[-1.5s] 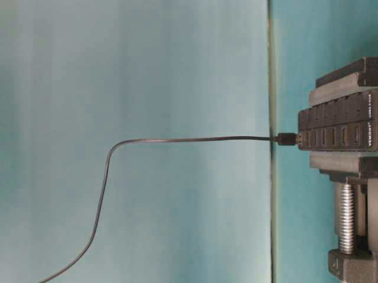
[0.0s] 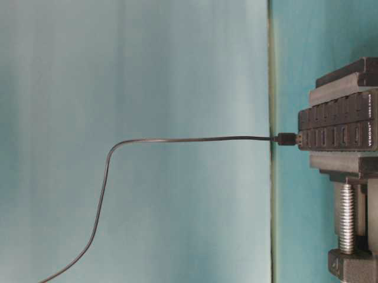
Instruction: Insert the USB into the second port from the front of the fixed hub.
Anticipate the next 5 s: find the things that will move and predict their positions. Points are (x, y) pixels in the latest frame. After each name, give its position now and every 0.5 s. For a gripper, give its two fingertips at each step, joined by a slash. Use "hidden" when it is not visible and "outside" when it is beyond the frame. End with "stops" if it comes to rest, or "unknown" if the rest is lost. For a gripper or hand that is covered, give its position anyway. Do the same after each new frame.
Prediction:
robot's right gripper: outside (198, 9)/(198, 9) (214, 39)/(214, 40) (225, 60)/(224, 60) (242, 81)/(242, 82) (256, 106)/(255, 106) (257, 118)/(256, 118) (265, 123)/(249, 121) (268, 133)/(243, 129) (281, 141)/(255, 137) (283, 148)/(257, 144)

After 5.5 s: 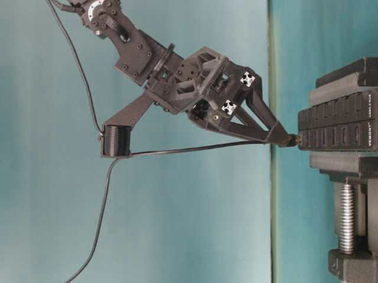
black USB plug with cable: (288, 140) (288, 141) (288, 141) (273, 143) (254, 145) (236, 147) (242, 145) (268, 137) (303, 138) (320, 136) (325, 136)
robot's right gripper: (283, 147)/(262, 144) (286, 148)/(270, 146) (278, 148)/(276, 147) (270, 148)/(267, 148) (217, 150)/(216, 149) (220, 150)/(218, 150) (229, 148)/(227, 147) (248, 140)/(246, 139) (287, 143)/(285, 143) (304, 142)/(301, 142) (310, 141)/(307, 141)

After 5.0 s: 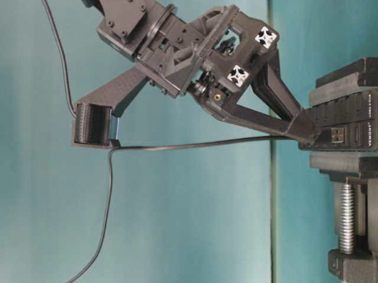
robot's right gripper: (309, 141)/(307, 142) (314, 141)/(311, 141) (325, 139)/(322, 139) (335, 131)/(332, 131) (342, 130)/(338, 130) (341, 129)/(338, 129) (347, 135)/(333, 135) (357, 139)/(323, 139) (343, 140)/(312, 139) (285, 112)/(265, 116) (261, 92)/(246, 99)

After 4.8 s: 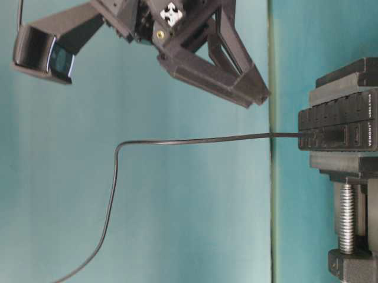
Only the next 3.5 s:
robot's right gripper: (266, 97)/(250, 104) (243, 86)/(232, 95) (225, 68)/(217, 81) (236, 61)/(226, 75) (247, 54)/(235, 69) (255, 49)/(241, 66) (292, 54)/(271, 71) (294, 53)/(272, 70)

